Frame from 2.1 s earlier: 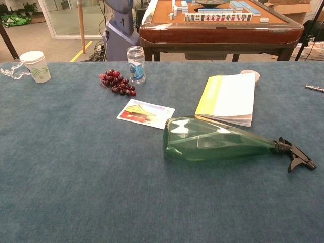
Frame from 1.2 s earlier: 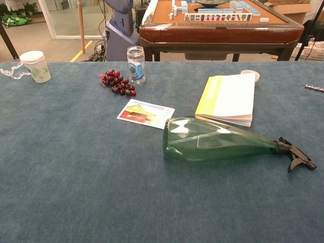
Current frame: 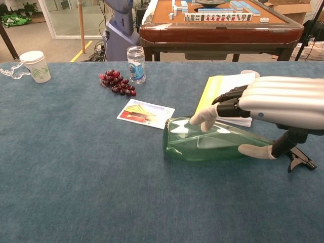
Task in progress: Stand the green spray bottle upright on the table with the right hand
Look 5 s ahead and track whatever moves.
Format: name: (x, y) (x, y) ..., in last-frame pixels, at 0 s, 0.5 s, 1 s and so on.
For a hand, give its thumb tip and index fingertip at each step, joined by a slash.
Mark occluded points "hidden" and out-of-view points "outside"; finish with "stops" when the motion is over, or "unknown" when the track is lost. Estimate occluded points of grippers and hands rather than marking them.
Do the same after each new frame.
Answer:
green spray bottle: (229, 142) (229, 142) (230, 142) (240, 146) (248, 130) (248, 129) (248, 129) (247, 129) (236, 129) (203, 130) (192, 131)
right robot hand: (239, 148)/(191, 122) (224, 165)/(174, 145) (216, 163)/(167, 152) (211, 142)/(168, 132) (221, 115)/(187, 100) (258, 107)/(210, 76) (288, 132)/(230, 101) (286, 148)/(227, 122) (268, 152)/(210, 129) (229, 152)/(173, 129) (213, 158)/(163, 137)

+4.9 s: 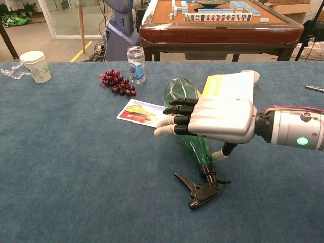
green spray bottle: (192, 131) (194, 131) (194, 131) (198, 115) (193, 86) (187, 69) (197, 72) (200, 78) (194, 81) stops
right robot hand: (211, 157)/(155, 133) (219, 161)/(187, 150) (214, 158)/(188, 150) (204, 141)/(185, 129) (194, 104)/(179, 83) (194, 62)/(184, 46) (206, 44)/(200, 31) (207, 49)/(201, 36) (208, 57)/(199, 38) (211, 62)/(195, 39) (228, 61)/(209, 38)

